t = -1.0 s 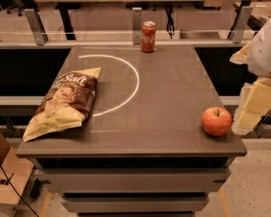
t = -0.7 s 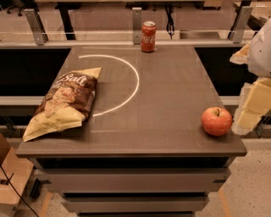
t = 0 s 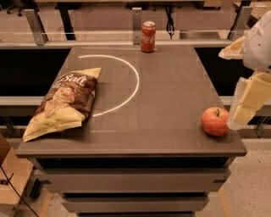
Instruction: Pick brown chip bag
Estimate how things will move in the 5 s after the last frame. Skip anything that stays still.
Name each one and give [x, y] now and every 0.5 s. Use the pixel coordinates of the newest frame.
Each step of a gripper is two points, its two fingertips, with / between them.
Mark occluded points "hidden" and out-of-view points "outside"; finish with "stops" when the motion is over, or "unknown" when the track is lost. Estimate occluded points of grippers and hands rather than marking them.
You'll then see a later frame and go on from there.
robot gripper: [233, 126]/[220, 55] [208, 124]/[189, 55] [188, 125]/[166, 56] [162, 124]/[148, 56] [137, 123]/[130, 57] [111, 122]/[108, 59] [91, 122]/[93, 64] [85, 125]/[88, 70] [79, 129]/[84, 76] [74, 132]/[79, 79] [70, 128]/[74, 89]

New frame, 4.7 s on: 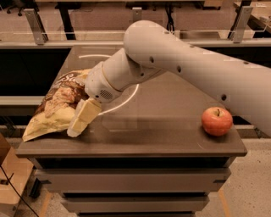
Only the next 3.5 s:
brown chip bag: [64, 103] [62, 100] [59, 98] [63, 94] [69, 86] [83, 70] [97, 54] [106, 43]
robot gripper: [72, 133]/[77, 80] [69, 125]/[73, 93] [66, 116]/[69, 106] [74, 103]/[75, 96] [83, 84]/[85, 78] [93, 54]/[94, 49] [102, 25]/[103, 20] [108, 5]/[109, 1]

